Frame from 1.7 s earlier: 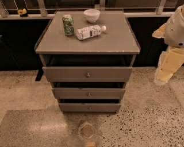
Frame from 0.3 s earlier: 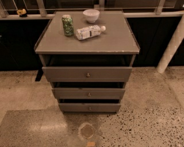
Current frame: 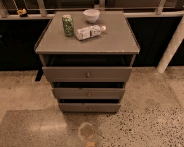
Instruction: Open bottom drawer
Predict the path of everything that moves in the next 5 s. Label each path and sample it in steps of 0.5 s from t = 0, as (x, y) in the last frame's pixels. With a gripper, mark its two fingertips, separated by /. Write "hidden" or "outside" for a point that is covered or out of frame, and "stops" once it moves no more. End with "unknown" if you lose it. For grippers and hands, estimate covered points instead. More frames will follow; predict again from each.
robot gripper: outside (166, 108)/(179, 146) (153, 111)/(167, 146) (142, 113)/(154, 145) (139, 115)/(150, 145) (138, 119)/(148, 146) (134, 125)/(142, 146) (125, 125)/(130, 146) (118, 122)/(122, 146) (117, 119)/(119, 144) (113, 115)/(116, 140)

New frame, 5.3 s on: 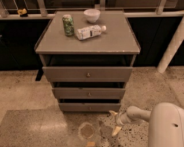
robot gripper: (110, 111)/(113, 136) (110, 110)/(112, 134) (110, 109)/(112, 133) (111, 104)/(113, 127) (111, 100)/(113, 123) (113, 100)/(113, 122) (114, 100)/(111, 118) (113, 100)/(111, 116) (113, 100)/(110, 114) (112, 101)/(110, 110) (112, 102)/(110, 109)

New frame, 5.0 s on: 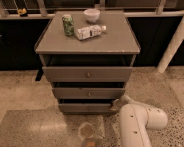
gray wooden drawer with knob: (89, 106) (89, 106) (89, 107) (89, 107) (89, 108) (89, 109) stops
robot gripper: (112, 102)/(110, 109) (112, 102)/(110, 110) (111, 104)/(110, 111) (111, 104)/(110, 112) (112, 105)/(110, 113) (112, 107)/(111, 115) (112, 107)/(111, 115) (112, 108)/(111, 116) (112, 108)/(111, 116) stops

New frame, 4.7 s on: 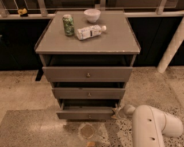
gray wooden drawer with knob: (89, 109) (89, 110) (89, 110) (89, 111) (89, 111) (89, 112) (89, 112) (89, 112) (89, 113) stops
robot gripper: (112, 109)/(111, 117) (112, 110)/(111, 118) (112, 111)/(111, 119) (112, 111)/(112, 120) (112, 113)/(112, 121) (112, 114)/(112, 122) (113, 114)/(112, 122) (113, 115)/(112, 123) (113, 115)/(112, 123) (113, 117)/(112, 125) (113, 118)/(113, 126)

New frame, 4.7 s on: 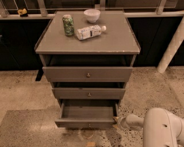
gray wooden drawer with knob: (89, 114) (88, 114) (88, 115) (88, 115) (88, 116) (88, 117) (88, 117) (88, 118) (88, 118) stops
robot gripper: (113, 117)/(112, 125) (113, 118)/(113, 126) (113, 119)/(113, 127) (113, 121)/(113, 129) (113, 121)/(113, 130) (113, 124)/(113, 132) (113, 124)/(113, 133) (113, 125)/(113, 134) (114, 125)/(114, 134) (114, 127)/(114, 135) (114, 128)/(114, 137)

